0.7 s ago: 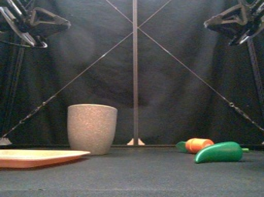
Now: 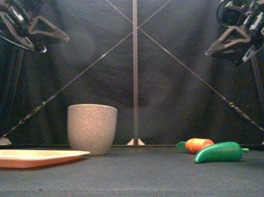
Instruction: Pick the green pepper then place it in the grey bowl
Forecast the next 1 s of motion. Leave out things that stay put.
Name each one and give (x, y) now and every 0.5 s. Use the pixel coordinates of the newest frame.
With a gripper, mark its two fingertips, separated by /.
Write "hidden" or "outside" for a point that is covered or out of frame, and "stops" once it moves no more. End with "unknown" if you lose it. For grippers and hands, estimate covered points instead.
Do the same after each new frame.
left gripper: (68, 39)/(67, 41) (71, 44)/(69, 46) (70, 47)/(69, 49)
right gripper: (206, 53)/(206, 55) (222, 78)/(211, 98) (230, 127)/(212, 136)

